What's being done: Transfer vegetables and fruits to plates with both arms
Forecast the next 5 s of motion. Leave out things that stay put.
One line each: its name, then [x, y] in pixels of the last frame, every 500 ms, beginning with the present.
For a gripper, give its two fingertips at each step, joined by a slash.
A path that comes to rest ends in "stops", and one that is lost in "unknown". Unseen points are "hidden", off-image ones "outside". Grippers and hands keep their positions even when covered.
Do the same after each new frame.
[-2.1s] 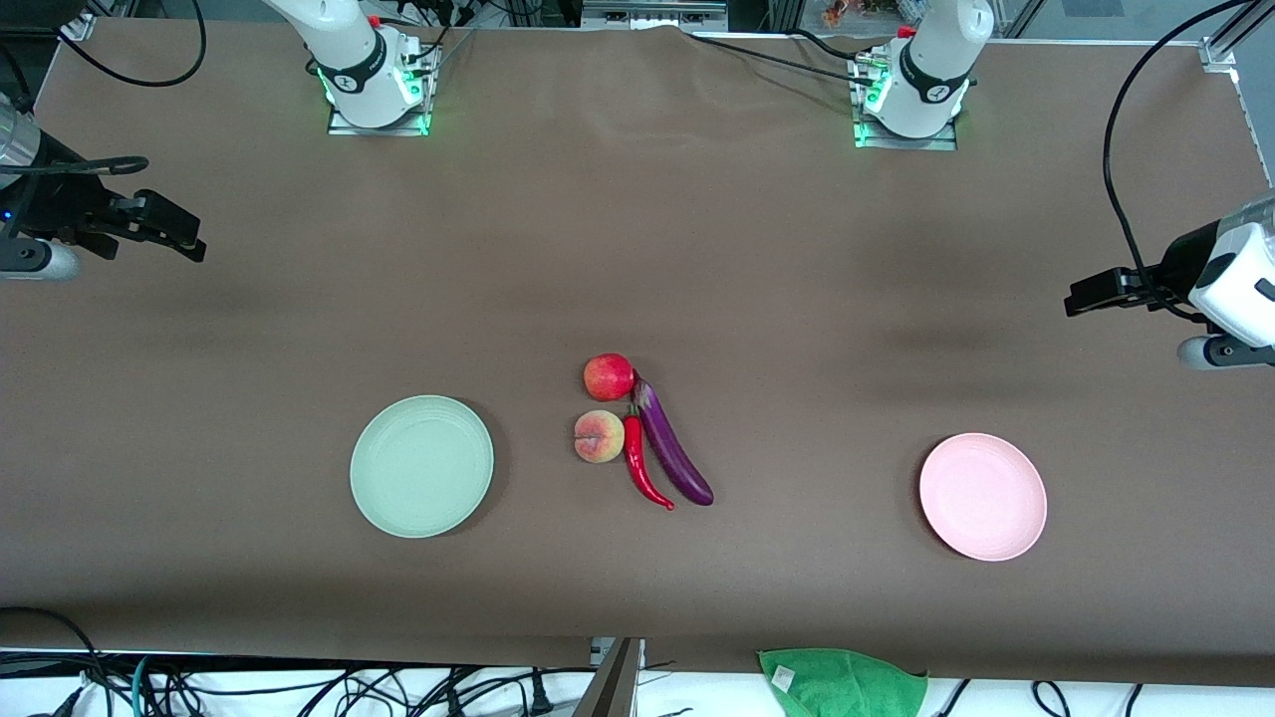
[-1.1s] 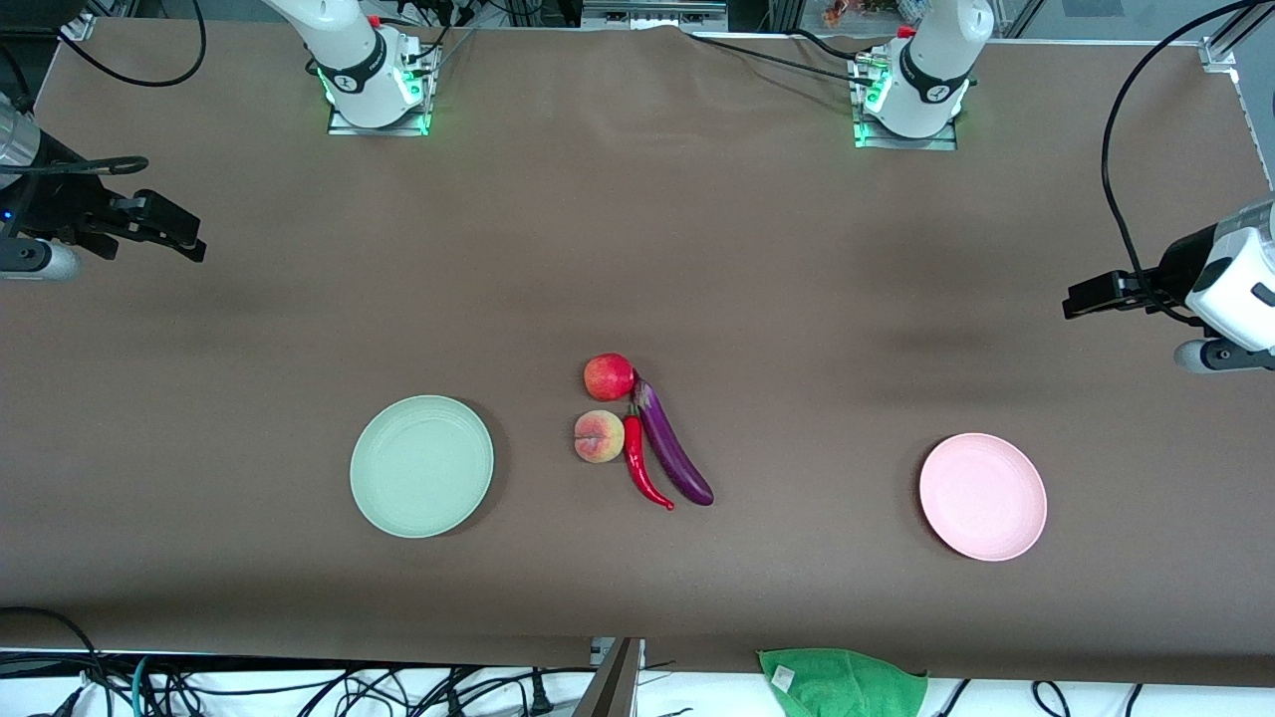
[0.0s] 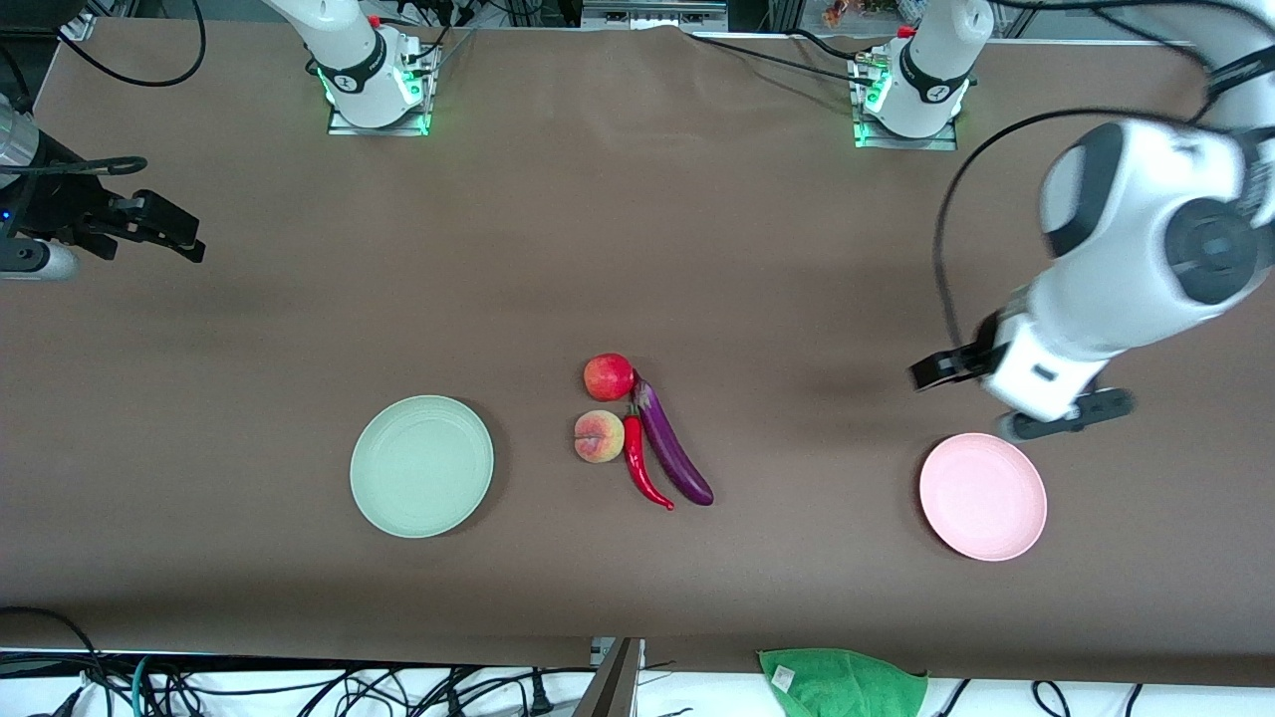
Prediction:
purple eggplant: [671, 444] [671, 444] [671, 444] [671, 444] [671, 444] [671, 443] [672, 439] [698, 436] [798, 442] [917, 453] [978, 460]
robot's left gripper: [923, 382]/[989, 366] [799, 434]/[854, 410] [718, 439]/[769, 416] [680, 454]/[727, 429] [675, 463]/[720, 437] [667, 475]/[711, 448] [678, 471]/[698, 459] [693, 483]/[711, 471] [800, 492]/[822, 486] [905, 498]/[930, 497] [966, 493]/[990, 495]
robot's right gripper: [118, 253]/[198, 256] [118, 253]/[198, 256] [117, 253]/[197, 256] [121, 255]/[201, 257] [191, 299]/[264, 295] [253, 315]/[319, 306] [351, 345]/[413, 343] [476, 366]/[532, 375] [562, 366]/[615, 377] [580, 370]/[631, 378] [584, 376]/[634, 383]

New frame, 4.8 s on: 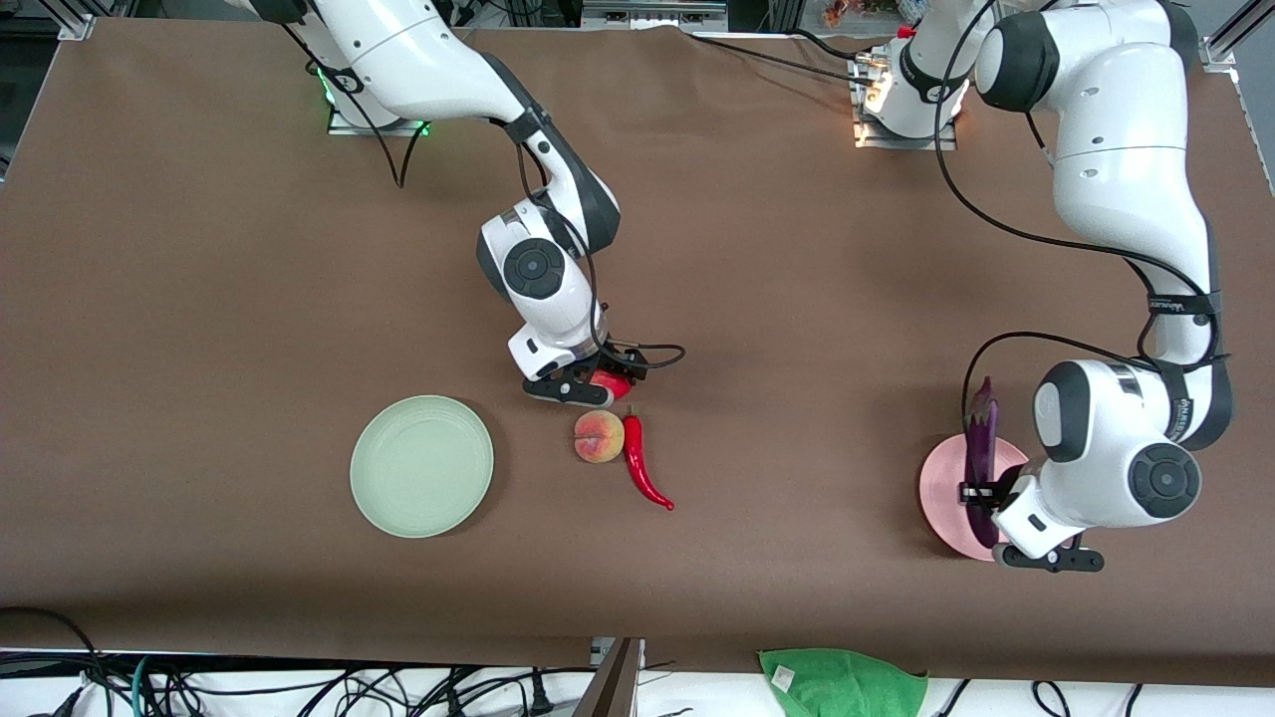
round red fruit: [608, 376] [595, 379] [583, 381] [522, 394] [424, 415] [375, 430] [389, 434] [395, 429] [390, 432] stops
robot's left gripper: [962, 499]/[987, 500] [956, 484]/[981, 486] [938, 487]/[985, 489] [880, 496]/[933, 488] [771, 504]/[819, 482] [682, 489]/[727, 468] [641, 474]/[685, 452] [636, 472]/[679, 448] [635, 469]/[679, 444] [622, 464]/[666, 440] [624, 468]/[668, 444]
robot's right gripper: [580, 373]/[631, 381] [584, 378]/[634, 385] [579, 384]/[624, 390] [500, 380]/[550, 385] [373, 415]/[425, 415] [357, 435]/[406, 434] [357, 440]/[412, 439] [356, 445]/[412, 445] [410, 438]/[463, 443] [470, 421]/[522, 432] [469, 425]/[520, 437]

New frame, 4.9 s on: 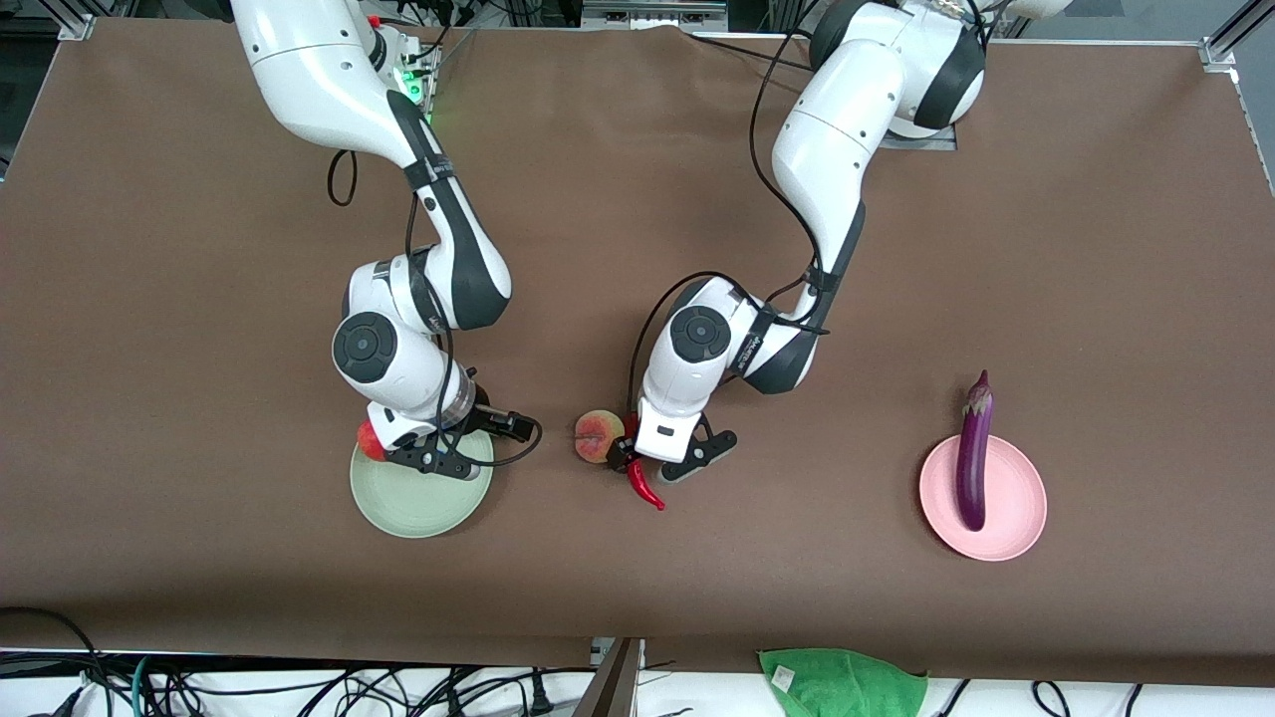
red chili pepper: [637, 464] [643, 462] [655, 457] [738, 473] [901, 504] [976, 498] [1004, 496] stops
peach: [598, 436] [598, 436] [598, 436] [598, 436] [598, 436] [602, 436] [586, 442] [473, 465] [434, 470] [447, 468] [450, 464]
robot's left gripper: [623, 467]/[667, 443] [628, 468]/[667, 447] [644, 466]/[658, 458] [710, 487]/[722, 480] [880, 510]/[895, 507] [959, 501]/[973, 501] [986, 496]/[1000, 498] [983, 504]/[1027, 508] [1030, 465]/[1092, 471] [1102, 371]/[1184, 381] [1075, 304]/[1155, 305]
robot's right gripper: [469, 425]/[521, 437] [468, 426]/[520, 437] [468, 426]/[520, 438] [490, 423]/[540, 436] [555, 429]/[603, 444] [582, 433]/[629, 445] [567, 441]/[609, 451] [439, 468]/[486, 472] [405, 465]/[459, 466] [380, 431]/[439, 430] [248, 341]/[320, 337]

